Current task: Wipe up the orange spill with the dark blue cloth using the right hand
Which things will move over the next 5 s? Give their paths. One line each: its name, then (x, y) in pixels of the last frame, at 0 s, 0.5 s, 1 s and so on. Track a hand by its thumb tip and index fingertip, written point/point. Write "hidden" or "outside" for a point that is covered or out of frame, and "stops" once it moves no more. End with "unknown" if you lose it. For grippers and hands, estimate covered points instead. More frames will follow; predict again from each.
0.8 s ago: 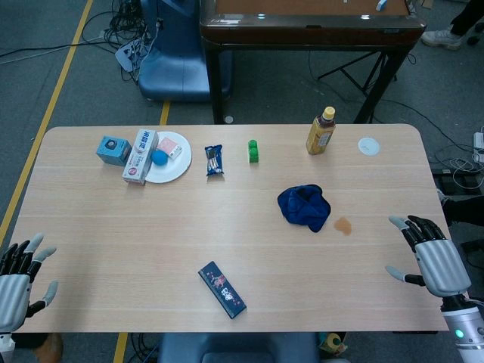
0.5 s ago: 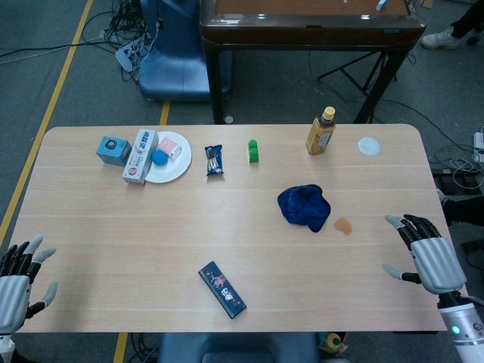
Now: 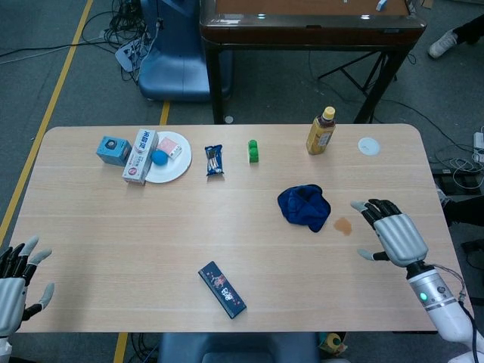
dark blue cloth: (305, 207) (305, 207) (305, 207) (304, 207) (313, 210) (337, 219) (346, 229) (339, 233) (342, 232) (344, 239) (319, 250)
left robot hand: (52, 285)/(50, 251) (48, 287)/(45, 252) (45, 288)/(42, 253) (41, 289)/(38, 254) (41, 289)/(38, 255) (45, 290)/(43, 255) stops
right robot hand: (359, 251)/(352, 203) (332, 233)/(322, 192) (312, 221)/(300, 184) (306, 216)/(295, 187) (315, 209)/(309, 192) (340, 214)/(336, 200) (343, 227)/(339, 213) (334, 233)/(328, 219) (341, 231)/(335, 218) (342, 241)/(336, 227) (315, 253)/(308, 239)

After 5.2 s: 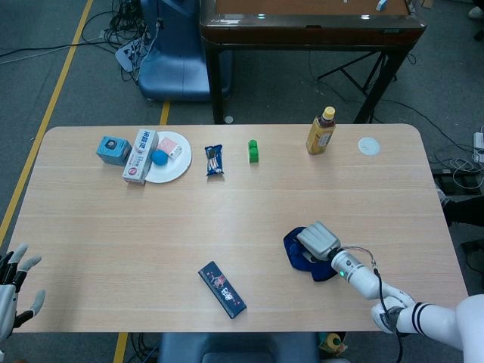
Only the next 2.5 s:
dark blue cloth: (309, 253) (317, 228) (273, 215) (272, 225) stops
left robot hand: (42, 292)/(40, 258) (45, 292)/(43, 258) (42, 293)/(40, 259) (43, 292)/(40, 259) (48, 287)/(46, 253) (60, 282)/(60, 248)
right robot hand: (305, 253)/(297, 240) (310, 222)/(304, 208) (277, 213)/(271, 195) (281, 225)/(265, 182) (346, 230)/(334, 184) (396, 254)/(398, 203)

